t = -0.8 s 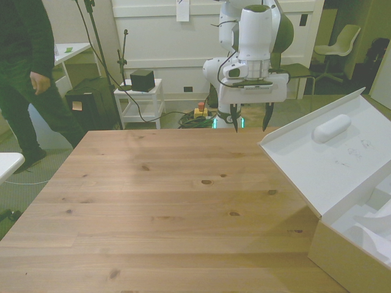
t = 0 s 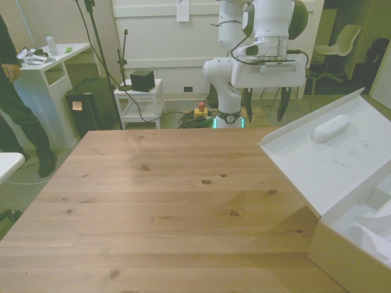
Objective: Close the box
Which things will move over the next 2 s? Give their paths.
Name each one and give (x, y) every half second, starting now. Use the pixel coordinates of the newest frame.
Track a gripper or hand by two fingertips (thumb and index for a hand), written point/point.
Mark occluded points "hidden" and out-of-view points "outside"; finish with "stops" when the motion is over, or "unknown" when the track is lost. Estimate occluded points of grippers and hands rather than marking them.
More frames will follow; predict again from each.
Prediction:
cardboard box lid: (334, 151) (341, 148) (348, 145) (366, 164) (372, 198)
human hand: (7, 78)/(11, 82) (5, 71)/(9, 76) (3, 65)/(8, 70) (2, 63)/(6, 68) (0, 68)/(3, 73)
gripper: (250, 120)/(277, 119) (274, 124)/(302, 122) (309, 108)/(339, 108) (357, 113)/(389, 113) (334, 122)/(368, 123)

